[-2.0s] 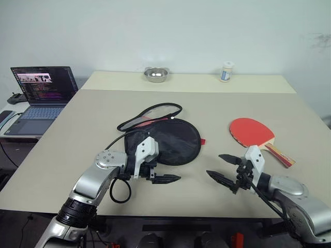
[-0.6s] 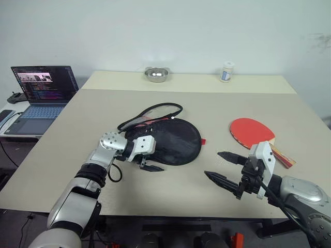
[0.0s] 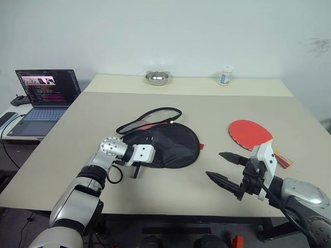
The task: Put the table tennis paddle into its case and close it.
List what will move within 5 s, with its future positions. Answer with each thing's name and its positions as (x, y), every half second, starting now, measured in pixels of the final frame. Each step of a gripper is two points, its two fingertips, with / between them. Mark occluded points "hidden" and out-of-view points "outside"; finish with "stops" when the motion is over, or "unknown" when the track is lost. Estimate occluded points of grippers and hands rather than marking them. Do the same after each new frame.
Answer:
black and red paddle case: (160, 140) (170, 141) (181, 139) (179, 140) (173, 141) (168, 143) (164, 144) (159, 144) (154, 144) (161, 145) (175, 146)
red table tennis paddle: (257, 138) (257, 138) (257, 138) (257, 138) (257, 138) (257, 138) (255, 138) (253, 137) stops
left gripper: (159, 166)/(159, 164) (190, 163)/(189, 160) (214, 153)/(212, 150) (206, 153)/(205, 146) (187, 156)/(187, 142) (168, 159)/(169, 138) (164, 160)/(165, 137) (164, 160)/(165, 137) (163, 160)/(165, 137) (165, 159)/(166, 137) (168, 159)/(169, 136)
right gripper: (205, 172)/(219, 153) (216, 168)/(230, 150) (219, 165)/(233, 147) (214, 164)/(228, 150) (205, 165)/(219, 156) (195, 167)/(210, 162) (190, 161)/(203, 158) (186, 158)/(196, 153) (183, 154)/(190, 148) (192, 147)/(196, 142) (208, 137)/(212, 133)

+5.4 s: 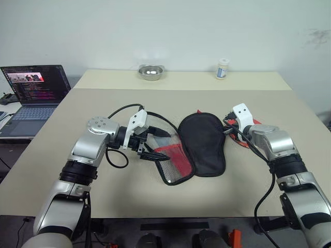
black and red paddle case: (186, 147) (186, 147) (186, 147) (186, 147) (186, 147) (186, 147) (186, 147) (186, 147) (186, 147) (185, 146) (195, 143)
red table tennis paddle: (252, 136) (252, 136) (251, 136) (247, 134) (232, 127) (217, 120) (207, 126) (205, 131) (203, 136) stops
left gripper: (170, 158)/(171, 136) (178, 152)/(178, 129) (189, 149)/(188, 125) (185, 150)/(184, 126) (178, 145)/(176, 122) (170, 140)/(168, 119) (168, 140)/(165, 119) (168, 141)/(165, 120) (167, 143)/(164, 122) (142, 155)/(140, 145) (172, 141)/(171, 136)
right gripper: (221, 130)/(224, 126) (235, 137)/(246, 130) (254, 145)/(270, 138) (252, 146)/(267, 140) (236, 143)/(247, 139) (220, 139)/(227, 138) (208, 143)/(217, 140) (203, 144)/(214, 140) (198, 145)/(212, 141) (215, 153)/(228, 135) (227, 157)/(239, 137)

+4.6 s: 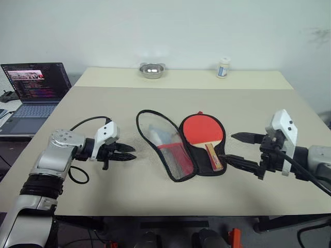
black and red paddle case: (185, 145) (197, 142) (206, 141) (204, 143) (202, 143) (199, 143) (185, 150) (188, 171) (192, 173) stops
red table tennis paddle: (203, 136) (204, 137) (205, 137) (204, 136) (201, 136) (198, 136) (185, 143) (187, 162) (190, 164) stops
blue-grey plush zipper charm: (160, 137) (163, 139) (163, 140) (160, 142) (158, 142) (156, 143) (153, 142) (148, 145) stops
left gripper: (137, 157)/(136, 150) (181, 136)/(180, 132) (205, 130)/(204, 127) (186, 138)/(185, 135) (173, 137)/(172, 135) (166, 138)/(165, 136) (160, 148)/(159, 146) (162, 160)/(161, 157) (162, 161)/(161, 158) (161, 158)/(159, 152) (157, 153)/(155, 139)
right gripper: (219, 156)/(231, 135) (228, 157)/(242, 137) (235, 152)/(250, 136) (226, 142)/(242, 134) (216, 148)/(227, 143) (208, 148)/(213, 146) (187, 159)/(191, 156) (192, 181)/(196, 178) (199, 182)/(203, 178) (193, 175)/(200, 168) (178, 161)/(190, 149)

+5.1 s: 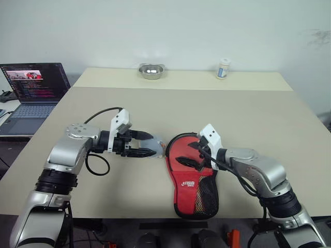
red table tennis paddle: (190, 164) (190, 164) (190, 164) (192, 163) (192, 163) (193, 164) (196, 165) (197, 166) (197, 166) (192, 166) (192, 166)
blue-grey plush zipper charm: (151, 145) (150, 145) (152, 143) (154, 139) (158, 132) (180, 122) (210, 123) (224, 134) (230, 146) (229, 136) (228, 137)
left gripper: (157, 152)/(154, 137) (157, 151)/(151, 134) (160, 150)/(155, 135) (161, 144)/(158, 135) (162, 134)/(161, 130) (183, 125)/(182, 121) (213, 126)/(213, 121) (224, 132)/(225, 120) (226, 138)/(229, 113) (207, 107)/(197, 92) (203, 140)/(201, 121)
right gripper: (175, 159)/(188, 145) (175, 164)/(187, 150) (175, 165)/(187, 151) (175, 165)/(187, 152) (174, 167)/(186, 154) (172, 168)/(185, 155) (172, 168)/(185, 156) (173, 168)/(186, 156) (173, 168)/(186, 156) (176, 168)/(190, 155) (195, 150)/(210, 136)

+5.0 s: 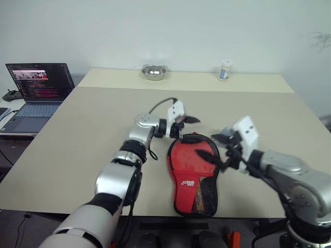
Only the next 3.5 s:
black and red paddle case: (193, 174) (192, 174) (192, 174) (193, 174) (197, 175) (199, 177) stops
red table tennis paddle: (192, 166) (192, 166) (192, 166) (193, 166) (197, 167) (199, 168) stops
blue-grey plush zipper charm: (228, 137) (226, 136) (226, 136) (230, 138) (242, 151) (249, 176) (251, 228) (238, 238)
left gripper: (203, 140)/(201, 121) (208, 161)/(204, 142) (209, 164)/(205, 144) (210, 163)/(205, 144) (213, 166)/(210, 146) (216, 170)/(213, 150) (218, 175)/(214, 154) (218, 177)/(214, 156)
right gripper: (195, 150)/(210, 136) (220, 133)/(238, 126) (220, 137)/(232, 129) (227, 138)/(233, 133) (241, 152)/(246, 147) (247, 176)/(252, 171) (248, 231)/(253, 226) (245, 245)/(251, 227)

